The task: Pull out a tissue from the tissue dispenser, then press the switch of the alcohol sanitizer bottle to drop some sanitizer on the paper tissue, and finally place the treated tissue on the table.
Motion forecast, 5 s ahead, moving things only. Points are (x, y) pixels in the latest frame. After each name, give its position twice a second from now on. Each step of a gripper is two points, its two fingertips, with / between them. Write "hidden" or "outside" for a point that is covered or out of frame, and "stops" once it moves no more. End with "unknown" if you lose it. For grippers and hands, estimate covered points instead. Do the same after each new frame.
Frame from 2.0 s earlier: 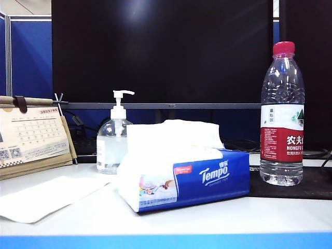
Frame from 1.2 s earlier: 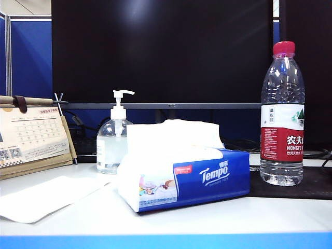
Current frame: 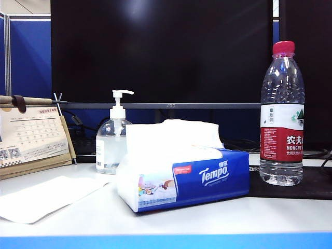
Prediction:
white paper tissue: (174, 137) (174, 137) (174, 137) (174, 137) (174, 137) (174, 137) (172, 137) (167, 138) (166, 139) (165, 145) (166, 147)
blue Tempo tissue pack: (184, 178) (184, 178) (184, 178) (184, 178) (184, 178) (184, 178) (182, 178) (178, 178) stops
water bottle with red label: (283, 115) (283, 115) (283, 115) (282, 115) (275, 117) (269, 120) (263, 131) (258, 152) (252, 155) (255, 155) (256, 155)
robot's left gripper: outside (74, 38)/(75, 37) (76, 39)/(78, 38) (78, 43)/(79, 42) (77, 44)/(79, 43) (77, 45)/(78, 44) (79, 45)/(80, 44) (78, 45)/(79, 44) (78, 46)/(79, 46) (77, 52)/(79, 51) (77, 52)/(79, 51)
robot's right gripper: outside outside/(208, 17) (198, 62)/(215, 96) (214, 109)/(244, 124) (201, 128)/(228, 140) (198, 129)/(224, 139) (194, 145)/(219, 153) (187, 137)/(206, 145) (183, 129)/(202, 136) (176, 135)/(187, 145) (176, 133)/(187, 144)

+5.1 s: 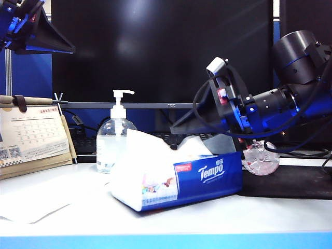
white paper tissue: (166, 148) (167, 145) (167, 146) (166, 151) (166, 150) (162, 151) (163, 146) (166, 136) (169, 129) (172, 140) (172, 143)
blue Tempo tissue pack: (177, 178) (177, 178) (177, 178) (177, 181) (177, 180) (175, 181) (178, 175) (181, 169) (183, 164) (176, 173) (176, 173)
robot's right gripper: (172, 128)/(191, 149) (183, 109)/(199, 132) (186, 123)/(202, 145) (178, 128)/(187, 153) (179, 135)/(190, 157) (192, 163)/(197, 170) (195, 158)/(196, 159) (197, 80)/(197, 82) (200, 131)/(201, 132) (184, 119)/(191, 132) (188, 148)/(191, 152)

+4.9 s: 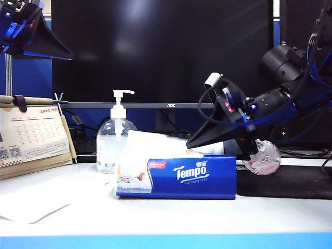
white paper tissue: (172, 143) (170, 143) (173, 135) (171, 86) (164, 104) (163, 115) (171, 113) (168, 105) (165, 102) (148, 95) (145, 95)
robot's left gripper: (76, 58)/(77, 57) (76, 58)/(77, 57) (76, 58)/(77, 57) (82, 44)/(82, 43) (94, 58)/(94, 58) (97, 46)/(97, 45) (97, 48)/(97, 48) (100, 51)/(101, 51) stops
robot's right gripper: (186, 144)/(194, 155) (188, 145)/(189, 147) (190, 143)/(191, 144) (186, 41)/(187, 43) (179, 63)/(180, 64) (177, 89)/(178, 90) (184, 82)/(185, 83) (180, 86)/(181, 87) (168, 70)/(169, 72) (150, 52)/(151, 54) (142, 55)/(142, 57)

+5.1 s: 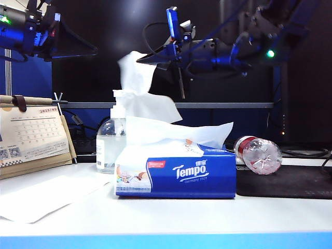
white paper tissue: (145, 95) (147, 96) (146, 103) (144, 106) (141, 106) (139, 106) stops
robot's left gripper: (100, 53)/(100, 53) (100, 54)/(101, 54) (100, 55)/(101, 54) (100, 53)/(101, 53) (100, 53)/(101, 53) (100, 51)/(101, 51) (110, 74)/(110, 74) (121, 68)/(121, 68) (127, 74)/(127, 74) (126, 82)/(126, 82) (129, 87)/(129, 87)
robot's right gripper: (141, 58)/(141, 60) (146, 71)/(146, 73) (165, 90)/(165, 92) (149, 94)/(149, 95) (148, 108)/(149, 110) (144, 94)/(144, 95) (144, 89)/(145, 91) (144, 89)/(145, 91) (144, 88)/(144, 90) stops

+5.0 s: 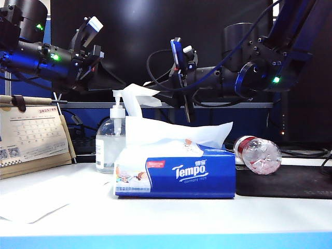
white paper tissue: (139, 104) (139, 103) (139, 102) (139, 102) (140, 102) (140, 102) (141, 101) (140, 100) (145, 100) (157, 100) (171, 89)
clear sanitizer pump bottle: (117, 136) (117, 136) (117, 137) (120, 137) (125, 136) stops
robot's left gripper: (129, 87)/(129, 87) (128, 90)/(128, 90) (129, 92)/(129, 92) (130, 96)/(130, 96) (138, 94)/(138, 94) (137, 96)/(137, 96) (139, 101)/(139, 101) (130, 85)/(130, 85) (89, 16)/(89, 16) outside outside
robot's right gripper: (144, 86)/(144, 88) (144, 86)/(144, 87) (144, 81)/(144, 83) (144, 81)/(144, 82) (142, 80)/(143, 82) (142, 78)/(143, 80) (143, 78)/(143, 80) (142, 74)/(142, 76) (145, 73)/(145, 75) (176, 79)/(176, 80) (183, 56)/(183, 58)

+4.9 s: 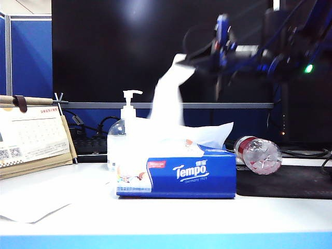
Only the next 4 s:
white paper tissue: (169, 98) (182, 38) (192, 37) (89, 73) (58, 129) (64, 180) (63, 196) stops
robot's right gripper: (180, 63)/(180, 64) outside outside (96, 12)/(97, 14) (71, 83)/(74, 85) (87, 81)/(126, 99) outside outside outside

